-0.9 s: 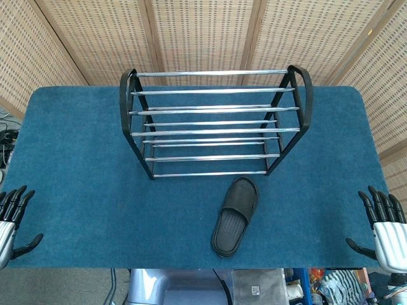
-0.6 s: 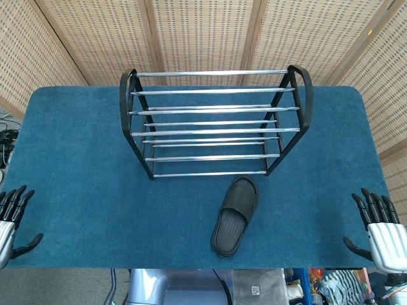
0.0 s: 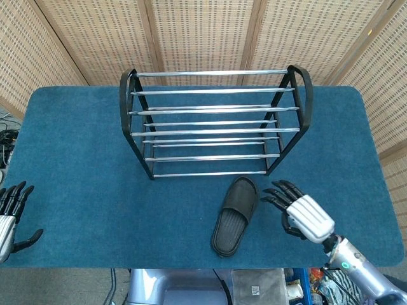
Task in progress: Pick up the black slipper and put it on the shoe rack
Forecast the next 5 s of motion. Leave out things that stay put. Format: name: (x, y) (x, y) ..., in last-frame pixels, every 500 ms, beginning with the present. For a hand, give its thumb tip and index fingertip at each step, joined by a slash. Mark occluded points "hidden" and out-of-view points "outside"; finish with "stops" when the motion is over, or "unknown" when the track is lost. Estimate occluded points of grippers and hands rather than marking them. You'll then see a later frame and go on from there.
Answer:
black slipper: (235, 216) (235, 216) (235, 216) (252, 218) (262, 218) (262, 218) (262, 218) (262, 218) stops
right robot hand: (284, 215)/(261, 200) (234, 215)/(217, 203) (226, 212)/(212, 197) (255, 209)/(246, 192) (275, 209)/(265, 191) (264, 229)/(242, 196) (251, 242)/(231, 204) (254, 237)/(237, 201) (253, 238)/(235, 208) (253, 243)/(232, 218) (247, 244)/(228, 231)

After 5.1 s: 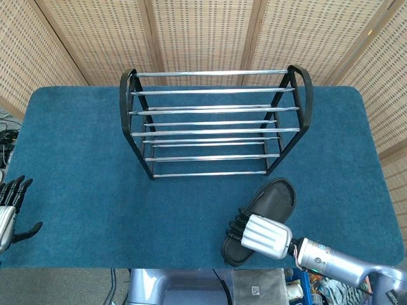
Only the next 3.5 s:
black slipper: (260, 220) (251, 201) (234, 174) (226, 153) (229, 139) (234, 130) (231, 130) (228, 132)
right robot hand: (245, 244)/(227, 233) (237, 230)/(217, 224) (221, 204)/(202, 200) (214, 184)/(195, 180) (215, 169)/(197, 164) (216, 161)/(195, 149) (216, 163)/(195, 144) (218, 173)/(196, 159)

